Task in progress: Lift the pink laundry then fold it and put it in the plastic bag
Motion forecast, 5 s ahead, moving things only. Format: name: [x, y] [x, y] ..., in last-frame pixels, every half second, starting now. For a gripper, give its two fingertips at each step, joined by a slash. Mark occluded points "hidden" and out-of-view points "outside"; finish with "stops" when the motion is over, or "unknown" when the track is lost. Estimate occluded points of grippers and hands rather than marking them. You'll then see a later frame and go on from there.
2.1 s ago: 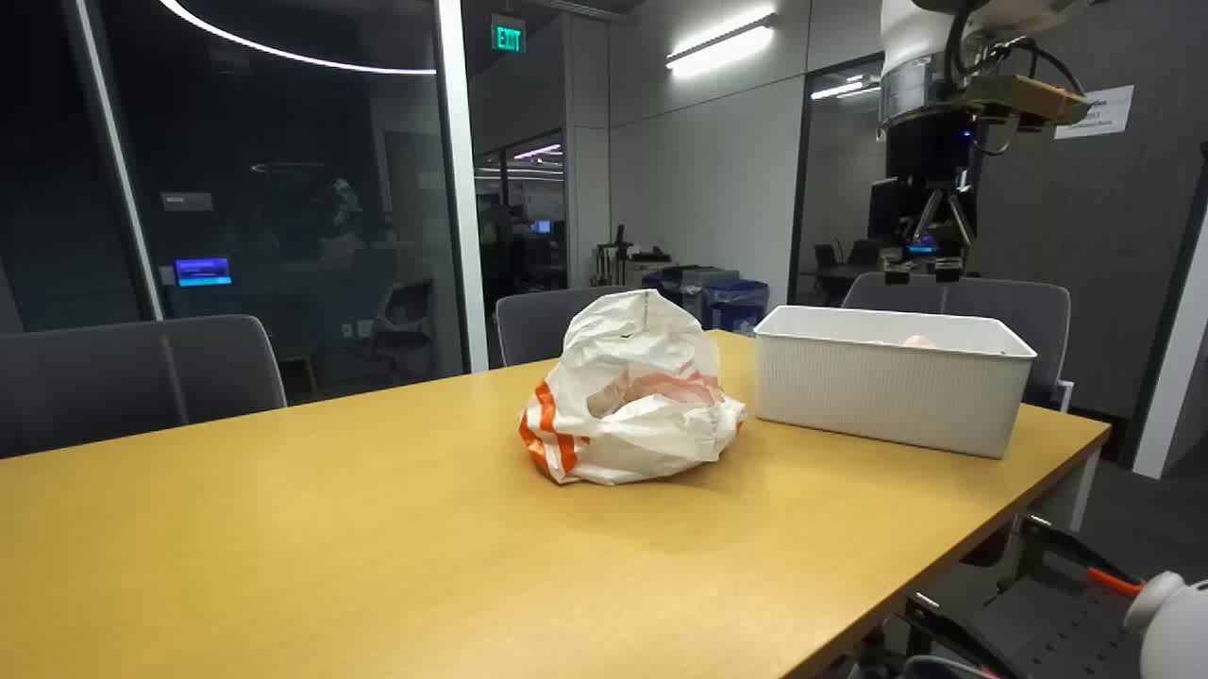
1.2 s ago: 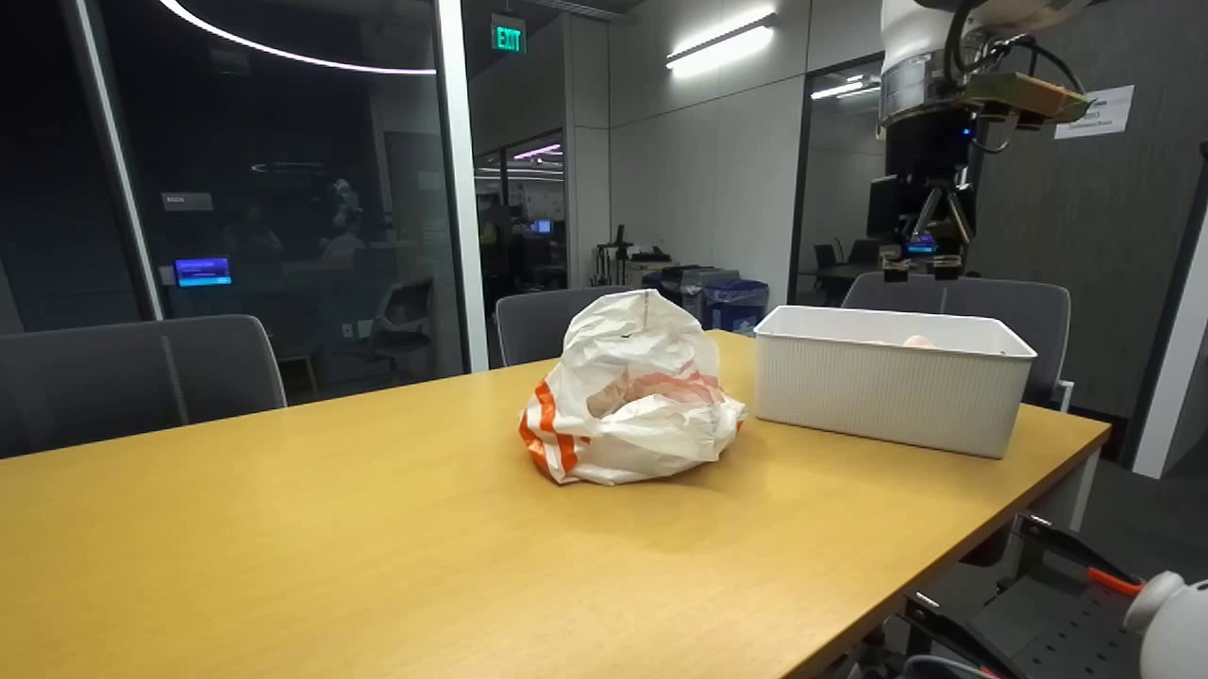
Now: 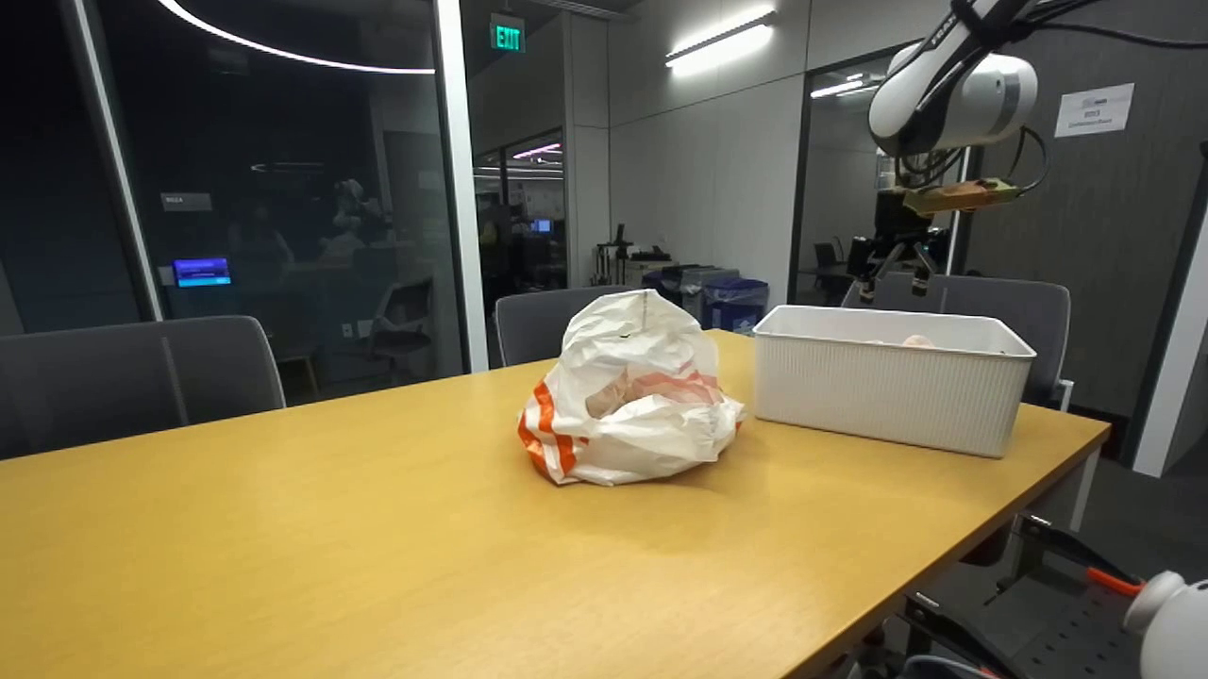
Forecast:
pink cloth: [902, 373] [902, 373] [902, 373] [902, 373] [902, 373] [902, 373] [902, 373] [903, 373] [904, 372] [886, 347] [851, 294]
gripper: [918, 295]/[870, 304] [918, 344]/[870, 353] [914, 354]/[892, 361] [907, 359]/[906, 359] [877, 293]/[877, 294] [895, 282]/[873, 290] [933, 332]/[882, 347] [932, 363]/[890, 375] [913, 368]/[903, 371] [900, 338]/[900, 338] [862, 233]/[862, 233]

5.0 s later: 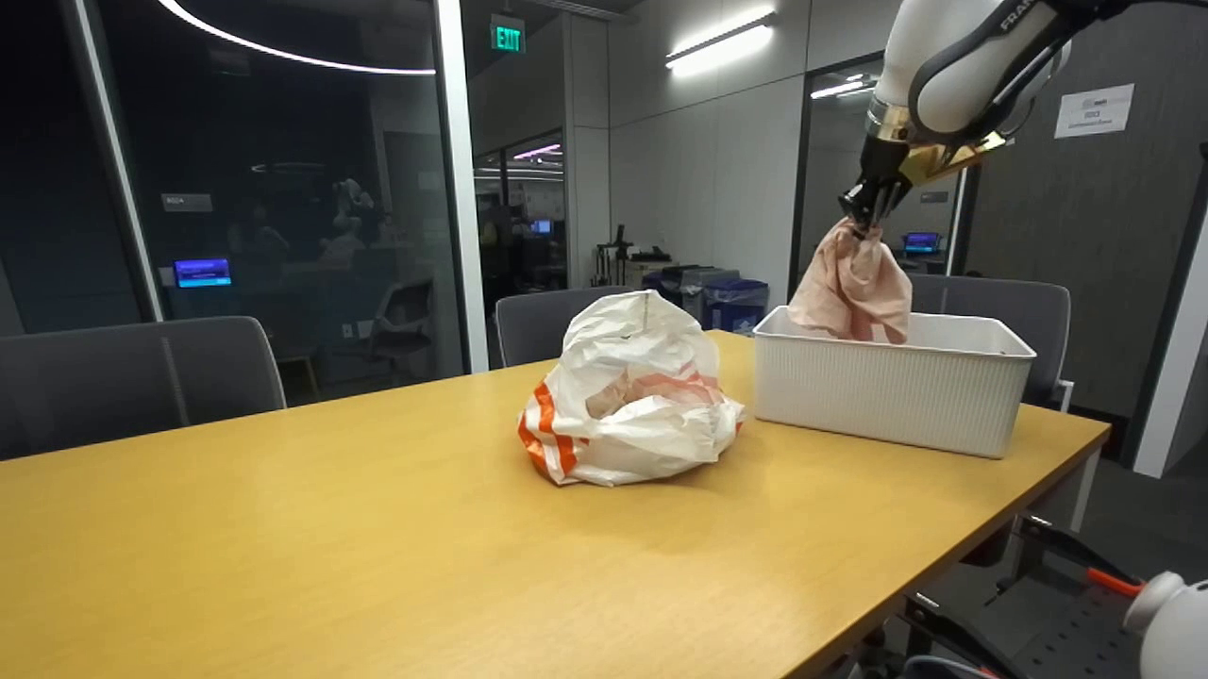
pink cloth: [851, 294] [807, 252] [876, 332] [874, 440] [870, 481] [867, 489] [866, 492] [879, 498] [905, 512] [917, 508] [900, 470]
gripper: [862, 233]/[862, 233] [829, 185]/[829, 185] [886, 249]/[886, 249] [892, 356]/[892, 356] [896, 387]/[892, 387] [902, 414]/[895, 414] [848, 429]/[821, 435] [898, 479]/[860, 503] [944, 513]/[917, 537] [925, 518]/[924, 519] [884, 425]/[884, 425]

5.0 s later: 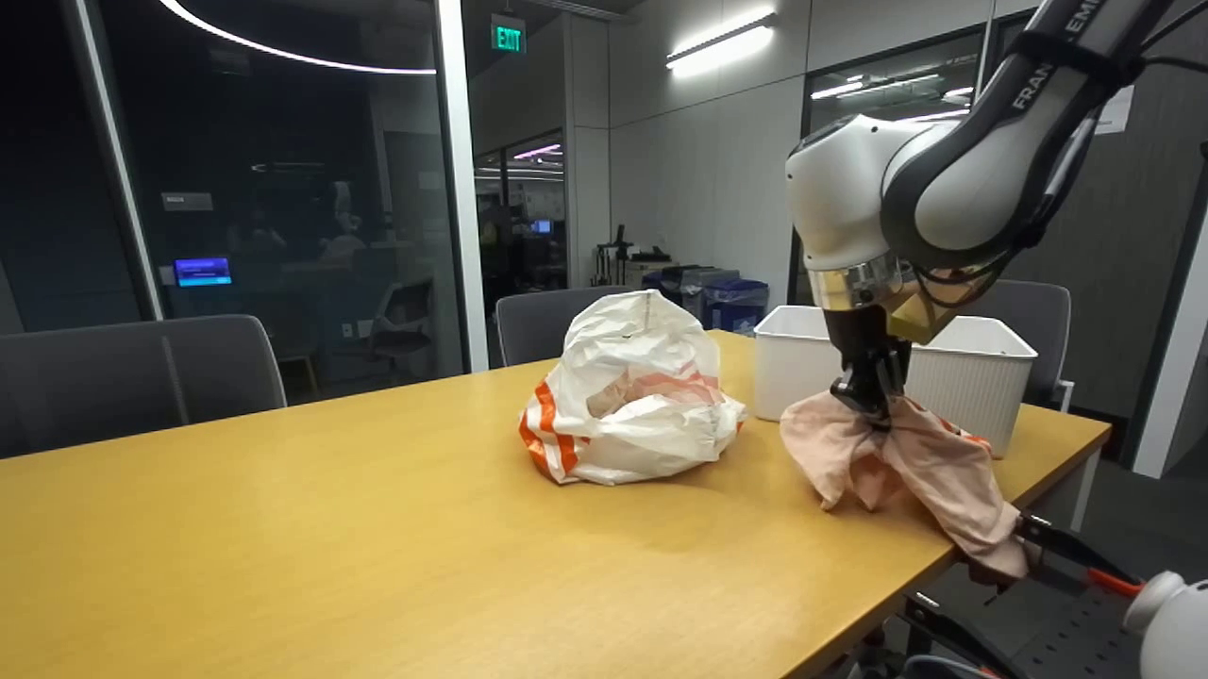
pink cloth: [900, 470] [856, 406] [812, 341] [824, 368] [835, 435] [843, 483] [847, 488] [845, 490] [844, 490] [845, 486] [844, 473]
gripper: [884, 425]/[884, 425] [850, 332]/[850, 332] [814, 251]/[813, 252] [831, 298]/[831, 298] [817, 401]/[817, 401] [865, 475]/[864, 476] [877, 474]/[865, 492] [870, 433]/[832, 467] [897, 473]/[841, 496] [906, 510]/[855, 533] [883, 506]/[867, 515]

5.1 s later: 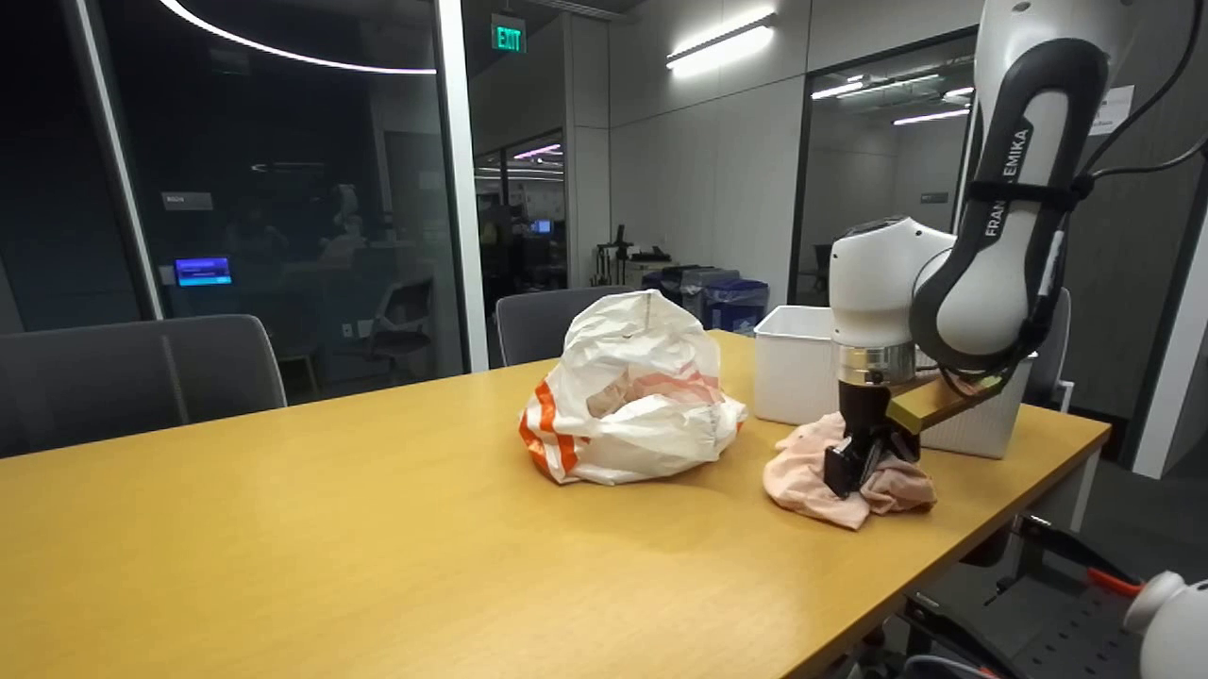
pink cloth: [844, 471] [802, 409] [740, 360] [678, 339] [638, 361] [621, 372] [620, 381] [642, 384] [679, 382] [717, 379] [713, 378]
white and orange plastic bag: [632, 396] [631, 396] [630, 398] [628, 400] [627, 402] [627, 404] [627, 405] [638, 400] [656, 391] [674, 383] [669, 386]
gripper: [879, 499]/[868, 506] [829, 414]/[829, 414] [784, 341]/[784, 341] [709, 315]/[709, 315] [669, 319]/[669, 319] [650, 298]/[650, 298] [647, 306]/[647, 306] [655, 340]/[655, 340] [680, 373]/[680, 373] [774, 382]/[774, 382] [745, 362]/[745, 362]

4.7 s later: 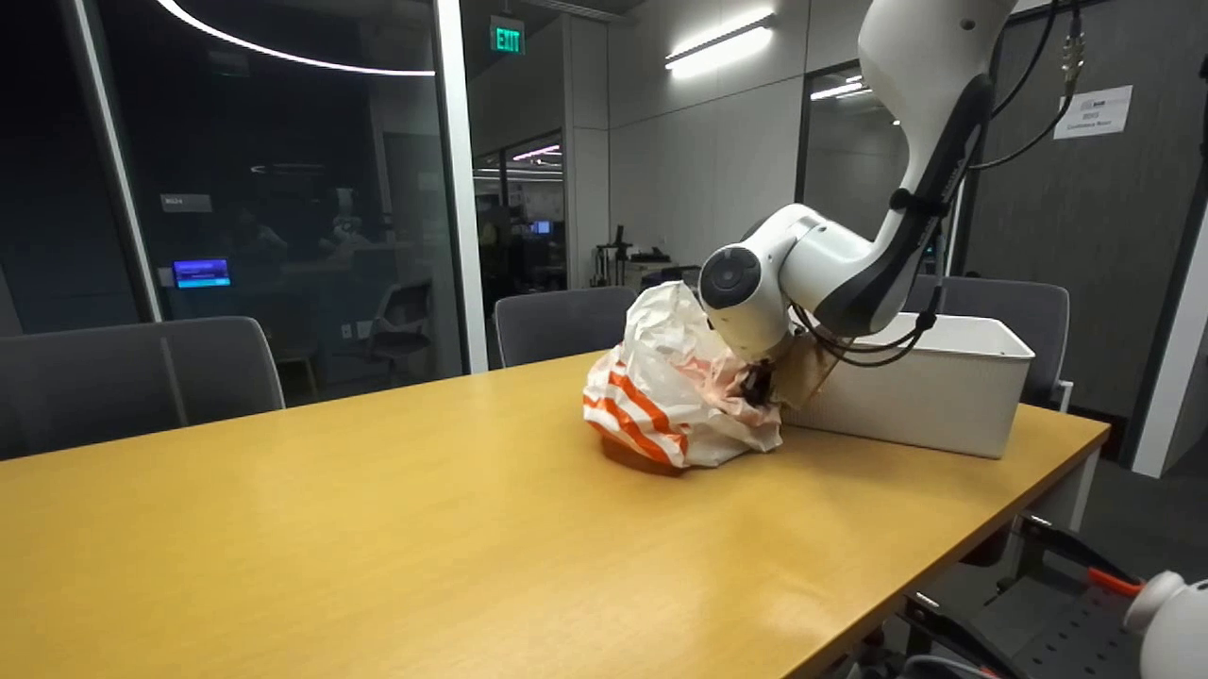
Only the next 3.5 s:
pink cloth: [727, 379] [705, 378] [684, 380] [656, 384] stops
white and orange plastic bag: [679, 383] [663, 388] [648, 392] [624, 389] [612, 385] stops
gripper: [779, 374]/[779, 374] [725, 355]/[725, 355] [706, 379]/[706, 379] [667, 395]/[667, 395] [670, 380]/[661, 402] [688, 363]/[667, 404] [715, 357]/[687, 397] [739, 304]/[693, 337]

